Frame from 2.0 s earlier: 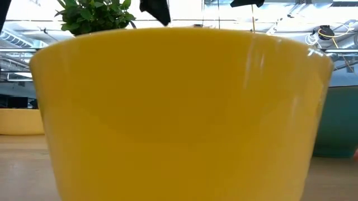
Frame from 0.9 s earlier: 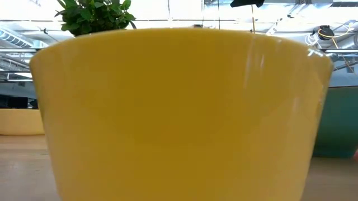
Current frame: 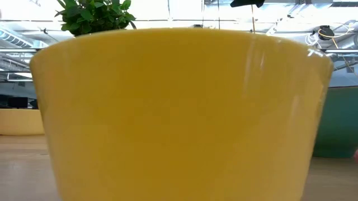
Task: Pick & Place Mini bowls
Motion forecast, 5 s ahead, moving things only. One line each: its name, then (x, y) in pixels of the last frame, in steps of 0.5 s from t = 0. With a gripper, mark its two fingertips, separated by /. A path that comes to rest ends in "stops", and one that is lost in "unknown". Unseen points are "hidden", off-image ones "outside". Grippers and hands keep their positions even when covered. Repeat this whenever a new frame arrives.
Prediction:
left gripper: outside outside outside outside outside outside outside (100, 88)/(131, 85) (126, 108)/(155, 105) (142, 115)/(158, 113) (149, 82)/(158, 80)
right gripper: (231, 6)/(259, 7) (228, 3)/(256, 4) (228, 3)/(256, 4) (228, 3)/(256, 4) (228, 3)/(256, 4) (228, 3)/(256, 4) (228, 3)/(256, 4) (228, 3)/(256, 4) outside (228, 4)/(256, 4) (226, 17)/(252, 19)

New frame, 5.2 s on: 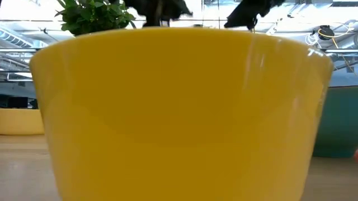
left gripper: (150, 59)/(159, 58) outside outside outside outside outside outside outside outside outside (61, 88)/(89, 87)
right gripper: (225, 26)/(250, 29) (208, 67)/(233, 70) (196, 92)/(218, 95) (188, 109)/(205, 112) (193, 96)/(200, 98) (200, 42)/(207, 45) (199, 54)/(205, 56) (201, 69)/(207, 71) (201, 76)/(212, 79) (193, 56)/(211, 60) (191, 25)/(206, 30)

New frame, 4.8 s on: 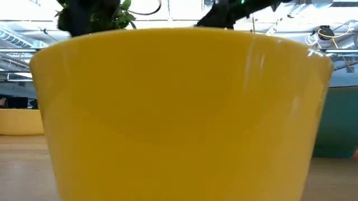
left gripper: (73, 70)/(101, 70) (44, 114)/(73, 112) (41, 123)/(57, 120) (71, 106)/(81, 103) (104, 91)/(118, 89) (123, 88)/(146, 86) (103, 64)/(129, 63) (73, 6)/(91, 7) outside outside outside
right gripper: (187, 36)/(210, 40) (195, 8)/(199, 16) (195, 7)/(199, 15) (196, 11)/(200, 18) (197, 21)/(204, 27) (196, 33)/(209, 39) (193, 44)/(211, 49) (182, 75)/(204, 79) (171, 100)/(196, 105) (171, 114)/(189, 116) (179, 100)/(188, 102)

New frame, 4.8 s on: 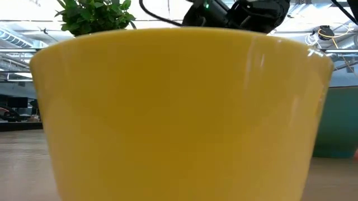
right gripper: (173, 116)/(182, 118) (187, 75)/(196, 78) (183, 44)/(190, 47) (182, 51)/(188, 54) (179, 56)/(187, 60) (178, 53)/(191, 58) (186, 48)/(201, 52) (191, 65)/(206, 68) (194, 73)/(208, 76) (223, 63)/(240, 66) (270, 73)/(291, 76)

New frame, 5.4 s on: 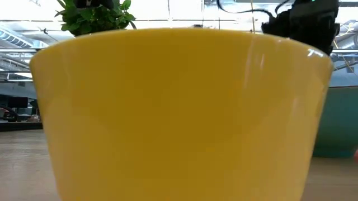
left gripper: (80, 8)/(112, 9) (78, 6)/(108, 4) (77, 3)/(102, 2) outside (83, 7)/(110, 6) (88, 15)/(119, 18) (89, 16)/(120, 19) (89, 16)/(120, 19) (88, 16)/(120, 19) (87, 16)/(120, 20) (92, 27)/(120, 30)
right gripper: (288, 109)/(316, 112) (291, 137)/(316, 138) (296, 136)/(307, 137) (277, 100)/(287, 102) (231, 58)/(240, 60) (189, 50)/(196, 53) (189, 59)/(196, 61) (188, 57)/(197, 61) (187, 56)/(198, 60) (186, 55)/(199, 59) (230, 42)/(245, 50)

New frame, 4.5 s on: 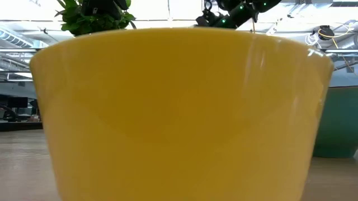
yellow mini bowl: hidden hidden hidden hidden hidden hidden hidden hidden hidden (188, 30) (177, 44)
left gripper: (87, 16)/(120, 20) (92, 27)/(120, 30) (97, 38)/(120, 39) (101, 47)/(120, 47) (96, 46)/(116, 46) (91, 45)/(113, 45) (94, 38)/(117, 37) (98, 32)/(120, 31) outside outside (93, 8)/(115, 4)
right gripper: (186, 55)/(199, 59) (230, 42)/(245, 50) (274, 30)/(291, 42) (309, 20)/(328, 35) outside outside outside (288, 108)/(297, 111) (245, 69)/(253, 69) (197, 39)/(204, 36) (185, 55)/(194, 53)

